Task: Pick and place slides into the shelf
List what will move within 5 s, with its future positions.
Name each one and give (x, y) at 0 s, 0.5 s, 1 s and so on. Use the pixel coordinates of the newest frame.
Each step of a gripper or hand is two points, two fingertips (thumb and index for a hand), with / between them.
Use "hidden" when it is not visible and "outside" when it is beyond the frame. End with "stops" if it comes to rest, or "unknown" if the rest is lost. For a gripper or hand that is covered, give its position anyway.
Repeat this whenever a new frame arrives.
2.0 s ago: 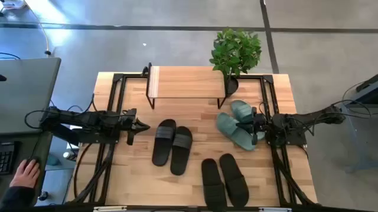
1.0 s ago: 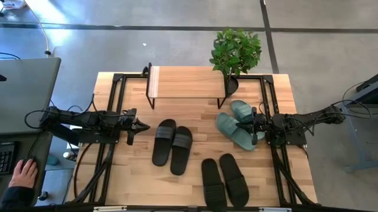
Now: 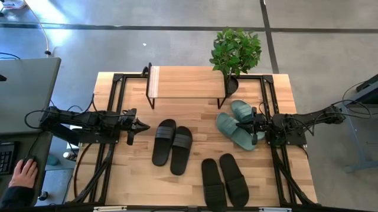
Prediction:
hand: (14, 172)/(22, 160) (13, 174)/(21, 163) (9, 182)/(20, 173) outside outside outside outside outside outside outside outside
robot's left gripper: (150, 128)/(150, 128) (150, 128)/(150, 128) (150, 128)/(150, 128) (150, 128)/(150, 128) (150, 128)/(150, 128) (150, 128)/(150, 128) (150, 128)/(150, 128) (149, 124)/(149, 124) (126, 108)/(126, 108) (112, 107)/(112, 107) (164, 116)/(164, 116)

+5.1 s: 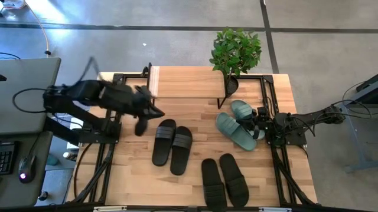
black slide with gray striped strap: (164, 142) (164, 142) (164, 142) (164, 142) (164, 142) (164, 141) (167, 139) (177, 121) (190, 81) (191, 69) (196, 77)
robot's left gripper: (165, 116)/(165, 116) (156, 134)/(156, 134) (157, 136)/(157, 139) (161, 134)/(159, 142) (165, 132)/(164, 139) (165, 128)/(165, 129) (165, 128)/(165, 128) (180, 111)/(181, 111) (185, 60)/(186, 60) (190, 57)/(190, 57) (193, 65)/(193, 65)

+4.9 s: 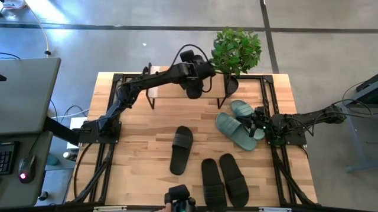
robot's left gripper: (192, 64)/(192, 64) (192, 68)/(192, 68) (193, 71)/(193, 71) (193, 70)/(194, 74) (193, 69)/(195, 75) (193, 71)/(196, 80) (186, 84)/(188, 94) (185, 130)/(182, 141) (183, 140)/(180, 149) (184, 143)/(182, 152) (184, 137)/(183, 146)

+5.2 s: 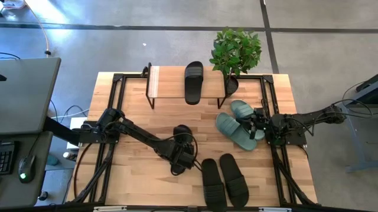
black slide with gray striped strap: (181, 150) (181, 150) (195, 138) (207, 118) (211, 101) (213, 95) (213, 90) (213, 85) stops
robot's left gripper: (184, 137)/(182, 146) (183, 142)/(183, 143) (194, 137)/(194, 137) (200, 94)/(200, 94) (211, 85)/(211, 85) (212, 82)/(212, 82) (214, 73)/(214, 73) (213, 74)/(213, 74) (212, 71)/(212, 71) (213, 70)/(213, 72) (212, 68)/(212, 74)

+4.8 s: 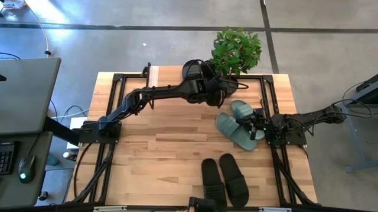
robot's left gripper: (212, 69)/(213, 73) (211, 66)/(211, 73) (212, 70)/(213, 79) (208, 68)/(210, 77) (205, 68)/(208, 77) (207, 72)/(209, 82) (201, 78)/(204, 89) (203, 114)/(202, 126) (210, 124)/(210, 127) (209, 113)/(209, 114) (211, 107)/(211, 107)

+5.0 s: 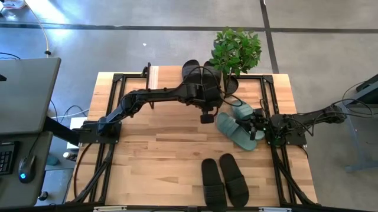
robot's left gripper: (211, 106)/(211, 107) (212, 102)/(212, 103) (213, 107)/(213, 107) (217, 121)/(217, 121) (220, 129)/(220, 129) (211, 116)/(211, 116) (197, 108)/(197, 108) (192, 112)/(192, 112) (181, 115)/(181, 115) (171, 113)/(171, 113) (168, 112)/(168, 112)
robot's right gripper: (235, 121)/(235, 121) (235, 121)/(235, 121) (235, 121)/(235, 121) (235, 121)/(235, 121) (235, 123)/(235, 123) (238, 119)/(238, 119) (254, 106)/(254, 106) (261, 100)/(261, 100) (264, 97)/(264, 96) (253, 105)/(254, 99) (243, 127)/(242, 124)

